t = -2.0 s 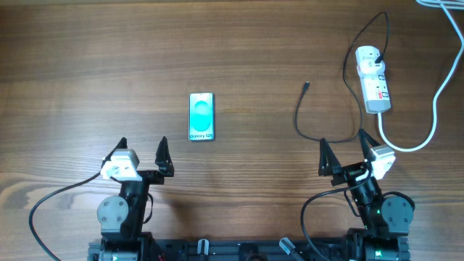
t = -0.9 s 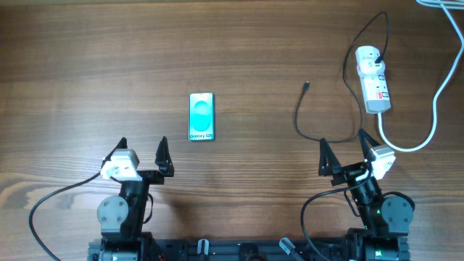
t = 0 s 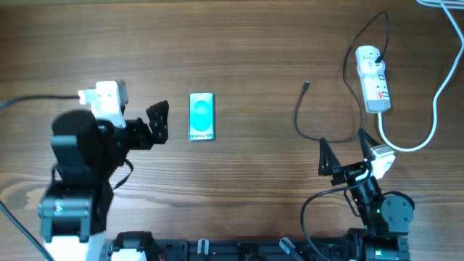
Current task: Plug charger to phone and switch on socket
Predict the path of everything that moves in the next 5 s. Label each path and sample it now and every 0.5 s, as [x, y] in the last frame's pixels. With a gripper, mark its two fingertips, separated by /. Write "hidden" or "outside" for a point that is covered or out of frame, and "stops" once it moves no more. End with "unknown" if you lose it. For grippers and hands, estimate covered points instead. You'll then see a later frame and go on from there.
Galaxy S25 phone with turquoise screen: [202, 117] [202, 117] [202, 117] [202, 117] [202, 117] [202, 119] [195, 115] [201, 123] [200, 132] [196, 143] [196, 146]
robot's left gripper: [126, 107]/[166, 107] [169, 112]/[206, 116] [186, 113]/[219, 114] [187, 117]/[218, 118] [192, 118]/[211, 117] [194, 119]/[213, 118] [185, 115]/[206, 114] [190, 126]/[213, 121] [187, 137]/[207, 124] [187, 151]/[207, 138] [187, 151]/[207, 139]
robot's right gripper: [323, 139]/[359, 130] [323, 139]/[359, 130] [323, 139]/[359, 130] [323, 139]/[359, 130] [323, 139]/[359, 130] [323, 139]/[359, 130] [323, 139]/[359, 130] [323, 139]/[359, 130] [323, 139]/[359, 130] [323, 139]/[359, 130] [319, 141]/[344, 134]

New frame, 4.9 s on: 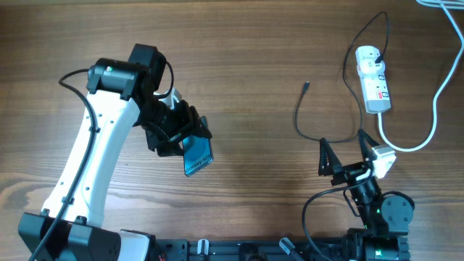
Galaxy S25 phone with turquoise screen: [196, 146] [197, 146] [198, 146] [207, 129] [218, 112] [221, 108] [220, 111] [217, 115] [214, 120] [231, 123] [261, 126]
robot's left gripper: [187, 151]/[207, 139] [187, 152]/[207, 140] [187, 151]/[207, 138] [198, 132]/[215, 117] [216, 117]/[232, 101] [213, 116]/[229, 99] [213, 116]/[229, 99] [208, 117]/[225, 102] [208, 116]/[222, 105] [169, 117]/[190, 98] [148, 140]/[165, 114]
robot's right gripper: [323, 139]/[358, 131] [296, 171]/[303, 159] [313, 116]/[336, 126] [277, 148]/[295, 155] [241, 147]/[264, 134] [211, 119]/[227, 118] [216, 114]/[223, 114] [214, 116]/[222, 116] [214, 119]/[215, 120] [229, 115]/[230, 115] [290, 125]/[290, 126]

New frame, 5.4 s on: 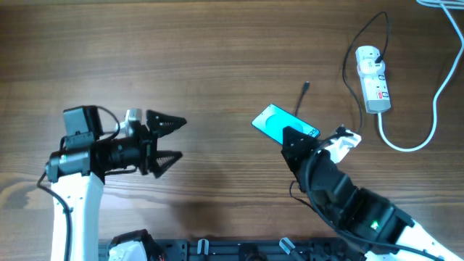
Galaxy S25 phone with turquoise screen: [286, 128] [258, 125] [230, 122] [228, 118] [226, 114] [224, 114] [225, 134] [225, 142] [225, 142] [225, 142] [217, 113]
black charger cable: [346, 86] [346, 86] [346, 86] [346, 86] [346, 86] [346, 86] [346, 86] [346, 86] [346, 86] [344, 87] [323, 102]
robot's left gripper: [181, 154]/[184, 123] [213, 139]/[213, 107] [211, 124]/[210, 104] [215, 122]/[215, 110] [217, 115]/[217, 114] [208, 108]/[208, 107] [222, 133]/[222, 132] [224, 135]/[225, 135] [224, 135]/[225, 135] [224, 135]/[225, 135] [215, 107]/[215, 107]
robot's right gripper: [287, 129]/[287, 130] [237, 116]/[237, 116] [231, 122]/[231, 123] [226, 120]/[226, 121] [226, 119]/[226, 120] [228, 118]/[227, 134] [267, 135]/[287, 148] [298, 81]/[312, 89] [306, 86]/[311, 88] [303, 90]/[304, 91] [259, 139]/[259, 139]

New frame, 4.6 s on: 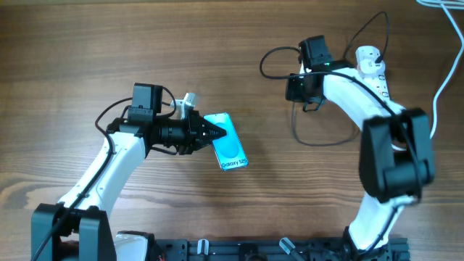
Galaxy S25 phone with turquoise screen: [225, 142] [215, 106] [198, 91] [195, 88] [206, 96] [205, 96] [212, 99] [197, 94] [198, 94] [197, 94] [203, 95]
black charger cable: [344, 88] [318, 106] [315, 110] [310, 113] [304, 111] [303, 109] stops
robot's left gripper: [224, 135]/[225, 135] [215, 101]/[215, 100] [167, 75]/[167, 75] [205, 83]/[205, 83] [206, 89]/[206, 88] [206, 88]/[206, 88] [213, 91]/[213, 91] [197, 85]/[197, 85] stops
robot's right gripper: [294, 94]/[295, 94] [247, 151]/[247, 150] [288, 207]/[288, 206] [227, 161]/[227, 161] [224, 152]/[224, 152] [223, 147]/[223, 147] [222, 145]/[222, 145] [221, 146]/[221, 146] [216, 147]/[216, 147] [215, 144]/[215, 144] [215, 143]/[215, 142]

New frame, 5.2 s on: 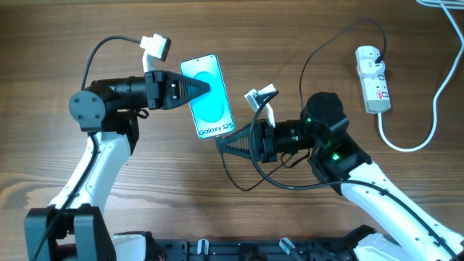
Galaxy S25 phone with turquoise screen: [207, 96] [211, 101] [204, 104] [194, 104] [200, 104] [206, 110] [208, 113] [210, 125] [216, 120] [236, 93] [246, 124]
black charger cable: [301, 110] [302, 112] [301, 112] [297, 111] [298, 112] [300, 115] [300, 115] [297, 119] [298, 116] [306, 106] [312, 113]
robot's left gripper: [208, 89]/[208, 88] [215, 92]/[215, 92] [203, 101]/[203, 101] [193, 95]/[193, 95] [201, 94]/[200, 94] [209, 101]/[209, 101] [213, 101]/[213, 101] [213, 120]/[213, 120] [216, 119]/[215, 119] [241, 76]/[241, 75] [243, 118]/[243, 118]
robot's right gripper: [219, 145]/[219, 145] [222, 147]/[222, 146] [222, 141]/[223, 140] [202, 157]/[204, 156] [207, 155]/[208, 154] [210, 162]/[210, 162] [211, 163]/[211, 163] [211, 148]/[214, 146] [247, 116]/[258, 119] [292, 134]/[321, 137] [297, 162]/[330, 177]

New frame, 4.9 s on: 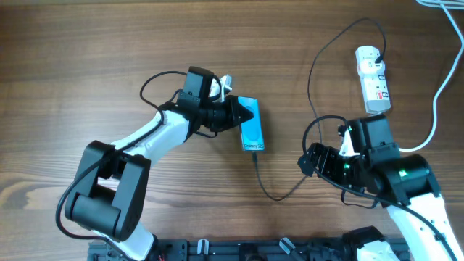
Galaxy S25 phone with turquoise screen: [249, 124] [231, 122] [225, 122] [225, 122] [245, 120] stops
black charger cable: [314, 113] [307, 113] [304, 113] [304, 113] [317, 110] stops
robot's left gripper: [253, 115]/[254, 115] [223, 113]/[224, 113] [222, 116]/[226, 115] [226, 118]/[229, 117] [223, 119]/[232, 116] [154, 157]/[175, 157] [133, 207]/[171, 209] stops
robot's right gripper: [301, 161]/[334, 175] [297, 178]/[331, 193] [299, 175]/[333, 190] [298, 172]/[332, 186] [298, 172]/[332, 187] [293, 145]/[321, 156] [320, 176]/[322, 176] [385, 133]/[386, 133] [434, 70]/[434, 71] [398, 73]/[398, 74] [386, 75]/[386, 76]

